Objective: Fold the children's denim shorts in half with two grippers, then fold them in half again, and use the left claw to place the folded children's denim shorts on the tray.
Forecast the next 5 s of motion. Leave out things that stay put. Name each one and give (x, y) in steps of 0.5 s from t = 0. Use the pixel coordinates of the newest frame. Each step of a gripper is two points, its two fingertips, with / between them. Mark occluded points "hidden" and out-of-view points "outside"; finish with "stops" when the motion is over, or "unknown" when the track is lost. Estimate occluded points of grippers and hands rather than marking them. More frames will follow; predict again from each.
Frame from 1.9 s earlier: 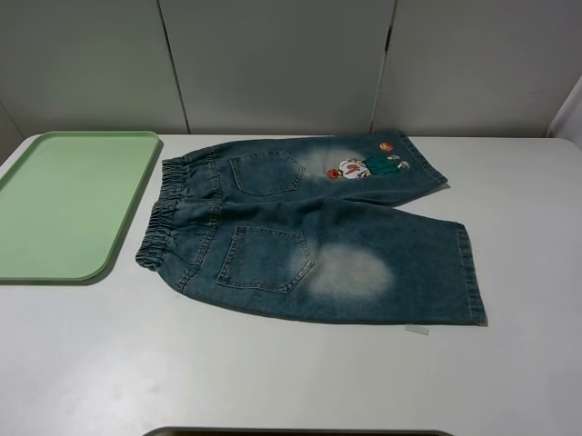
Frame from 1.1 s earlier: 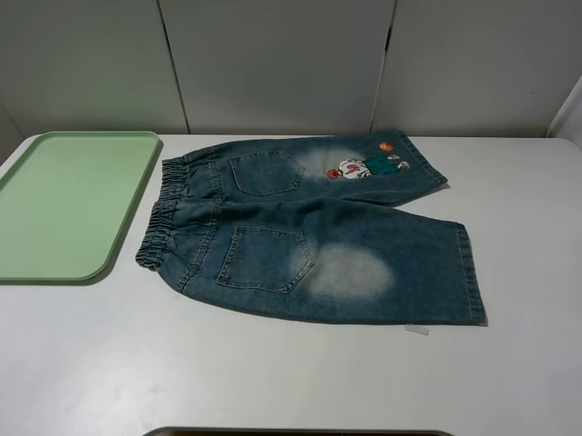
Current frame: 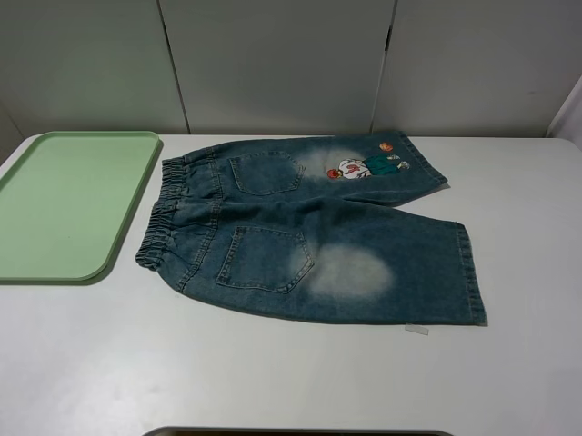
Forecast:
left gripper: outside outside (36, 279)/(22, 265) (69, 298)/(69, 267) (102, 317)/(116, 270) (136, 322)/(157, 266) (167, 309)/(182, 256) (172, 309)/(187, 256) stops
right gripper: outside outside (438, 231)/(503, 215) (427, 274)/(471, 238) (416, 317)/(439, 261) (408, 342)/(420, 276) (406, 345)/(416, 281) (400, 351)/(409, 289) (401, 355)/(409, 294) (399, 354)/(405, 294) (392, 350)/(398, 291)

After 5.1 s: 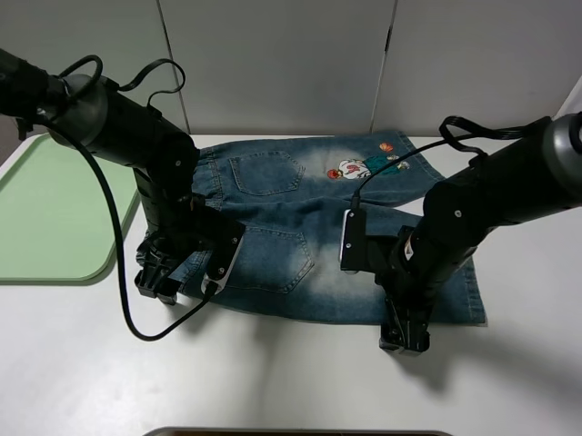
children's denim shorts: (314, 231) (314, 231) (314, 232) (314, 233) (311, 235) (308, 234) (306, 232) (299, 230) (284, 225) (270, 219) (264, 208)
left gripper: (171, 305)/(185, 254) (173, 301)/(185, 256) (181, 280)/(185, 267) (183, 276)/(185, 269) (173, 287)/(176, 279) (164, 282)/(166, 273) (147, 273)/(150, 264) (130, 259)/(134, 250) (138, 248)/(141, 240) (146, 237)/(148, 230) (155, 223)/(157, 216)
right gripper: (391, 350)/(397, 291) (389, 344)/(394, 293) (385, 316)/(387, 303) (384, 312)/(386, 304) (385, 312)/(387, 304) (401, 300)/(403, 292) (418, 277)/(421, 268) (429, 249)/(432, 240) (410, 211)/(411, 203) (390, 172)/(390, 166) (381, 149)/(381, 143)

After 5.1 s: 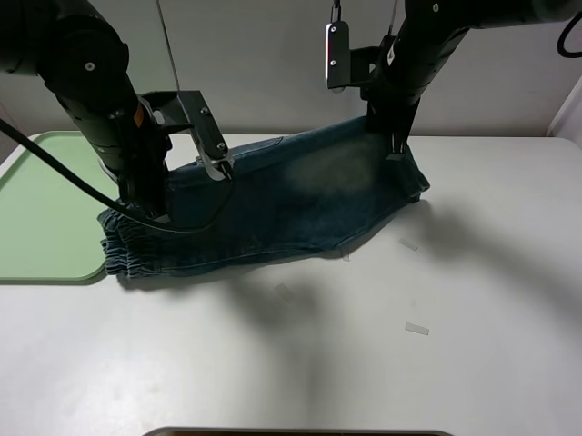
children's denim shorts: (264, 205) (254, 197) (253, 195) (255, 197) (262, 208) stops
left gripper: (157, 219)/(159, 213) (149, 202)/(151, 196) (148, 202)/(151, 195) (144, 204)/(151, 192) (135, 217)/(155, 192) (94, 211)/(117, 181) outside outside outside outside outside
right gripper: (380, 145)/(380, 139) (363, 144)/(364, 138) (361, 142)/(362, 135) (362, 141)/(360, 133) (368, 148)/(356, 136) (366, 128)/(381, 121) (373, 119)/(413, 92) (370, 120)/(426, 82) (366, 122)/(422, 86) stops

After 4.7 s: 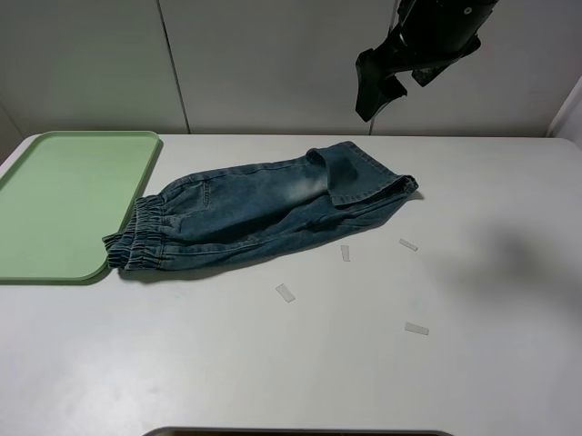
children's denim shorts: (262, 208) (262, 208) (262, 208) (262, 208) (262, 208) (262, 208) (262, 208) (263, 208) (264, 208) (303, 201) (363, 183)
right gripper: (365, 122)/(421, 86) (360, 121)/(417, 87) (371, 137)/(426, 107) (381, 156)/(430, 132) (374, 163)/(418, 144) (376, 178)/(415, 161) (373, 187)/(410, 171) (378, 184)/(395, 176) (382, 183)/(388, 179) (418, 167)/(425, 163) (465, 122)/(472, 118)

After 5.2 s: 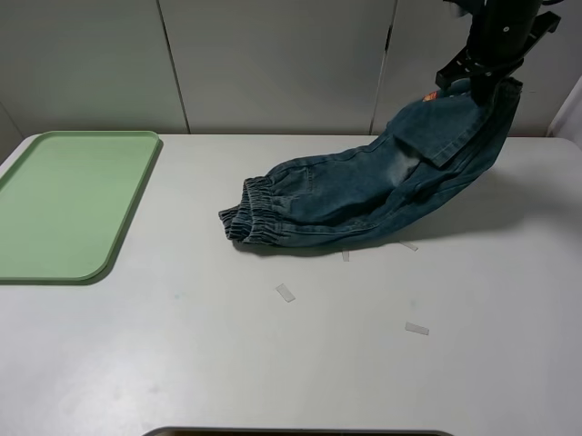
children's denim shorts: (384, 176) (409, 166) (391, 175) (367, 187) (351, 193) (350, 194) stops
right gripper: (479, 104)/(486, 100) (492, 82)/(498, 78) (445, 103)/(452, 99) (387, 128)/(394, 125) (340, 144)/(355, 134) (306, 162)/(342, 136) (274, 153)/(331, 118) (272, 137)/(343, 100) (289, 130)/(371, 93) (387, 199)/(476, 152) (482, 260)/(580, 236)

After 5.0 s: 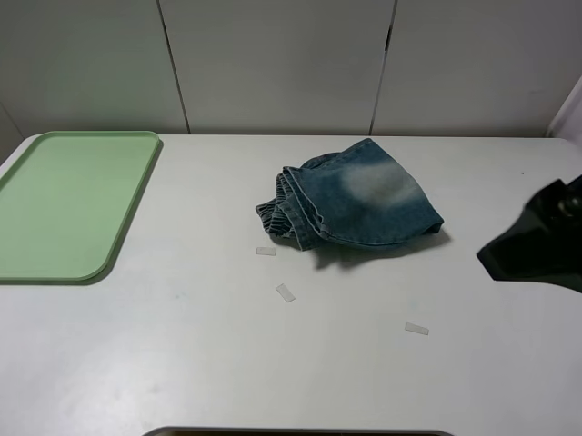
left gripper: outside outside outside outside outside outside outside outside outside (251, 182)/(178, 179) (301, 195)/(234, 207)

